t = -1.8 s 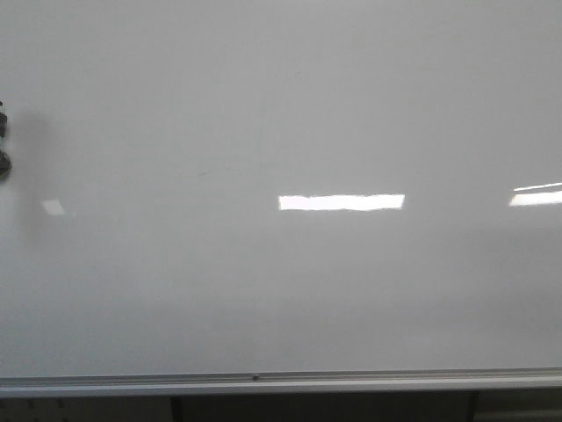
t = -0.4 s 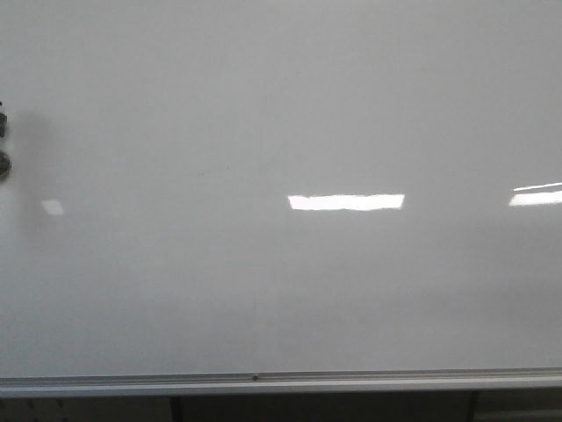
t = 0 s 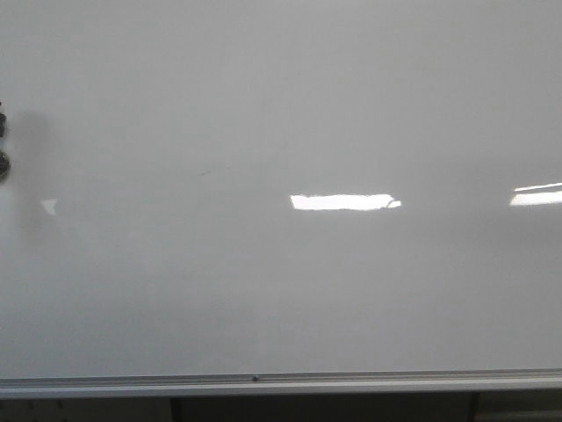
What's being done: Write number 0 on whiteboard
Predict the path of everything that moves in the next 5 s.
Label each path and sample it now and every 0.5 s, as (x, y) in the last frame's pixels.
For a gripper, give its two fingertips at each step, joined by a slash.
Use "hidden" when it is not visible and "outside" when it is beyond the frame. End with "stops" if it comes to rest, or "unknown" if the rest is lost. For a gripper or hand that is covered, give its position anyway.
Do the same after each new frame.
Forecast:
black whiteboard marker with taped magnet: (0, 164) (0, 164) (0, 164) (0, 164) (0, 164) (0, 163) (5, 163) (52, 179) (134, 195) (172, 184) (173, 182)
left gripper: outside outside outside outside (25, 195)/(0, 202) (22, 190)/(5, 199) (27, 187)/(14, 199) (69, 208)/(56, 214) (135, 246)/(133, 235) (166, 255)/(173, 233) (168, 250)/(174, 234)
right gripper: outside outside outside outside outside outside outside outside outside (474, 26)/(498, 81) (367, 56)/(396, 103)

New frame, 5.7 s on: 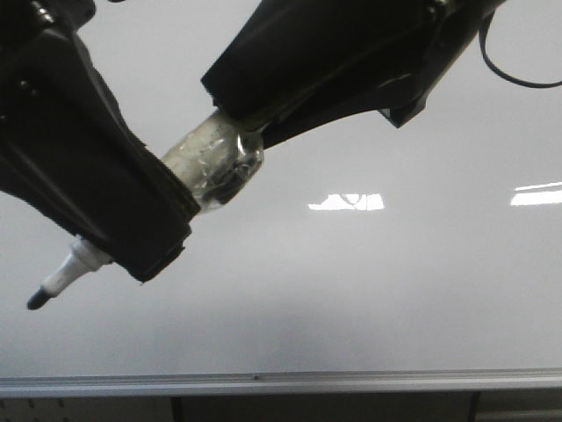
black whiteboard marker with taped magnet: (174, 178) (258, 245) (361, 284) (496, 187) (424, 31) (370, 0) (356, 34) (350, 56) (359, 70) (385, 68) (410, 66)
left gripper: (171, 244)/(176, 236) (179, 228)/(184, 234) (187, 218)/(192, 231) (189, 229)/(193, 220) stops
right gripper: (220, 98)/(256, 134) (286, 172)/(318, 195) (372, 224)/(399, 234) (511, 183)/(532, 186) outside outside (357, 18)/(368, 22) (353, 33)/(365, 37) (360, 47)/(372, 51) (381, 44)/(393, 48) (402, 42)/(415, 45)

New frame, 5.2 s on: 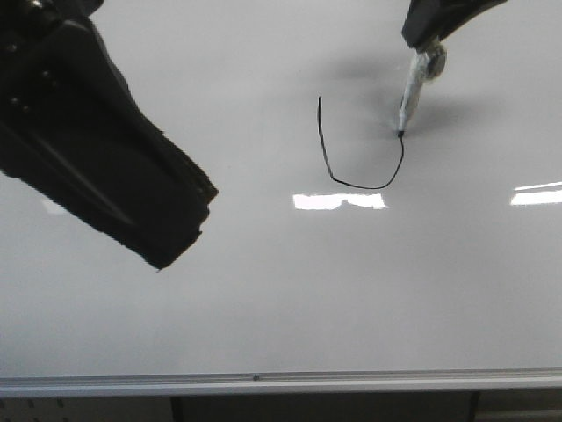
black whiteboard marker with taped magnet: (420, 65) (391, 1) (348, 16) (332, 39) (346, 42) (250, 80) (203, 75) (124, 117) (12, 153) hidden (0, 158)
left gripper: (188, 233)/(193, 224) (188, 233)/(193, 224) (188, 233)/(193, 224) (199, 216)/(199, 221) (226, 172)/(212, 214) (255, 131)/(230, 194) (239, 165)/(226, 196) (144, 198)/(136, 210) (18, 209)/(12, 204) outside (7, 159)/(0, 164)
right gripper: (410, 40)/(423, 44) (384, 0)/(398, 0) (339, 5)/(354, 6) (322, 10)/(336, 13) (340, 0)/(347, 7) (274, 10)/(290, 34) (249, 0)/(274, 20) (255, 0)/(278, 25) outside outside outside

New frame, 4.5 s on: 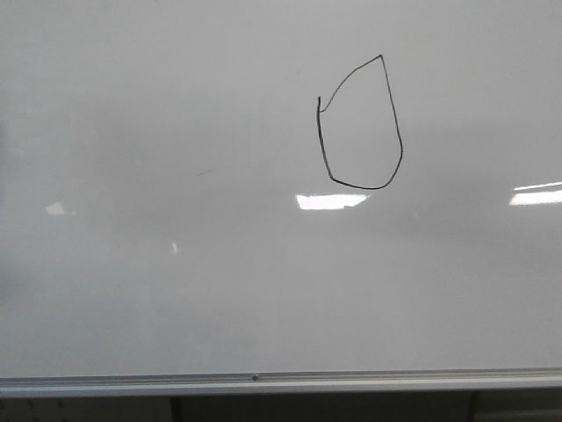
left gripper: outside (7, 160)/(0, 164) (16, 206)/(0, 202) outside outside outside outside outside outside outside outside

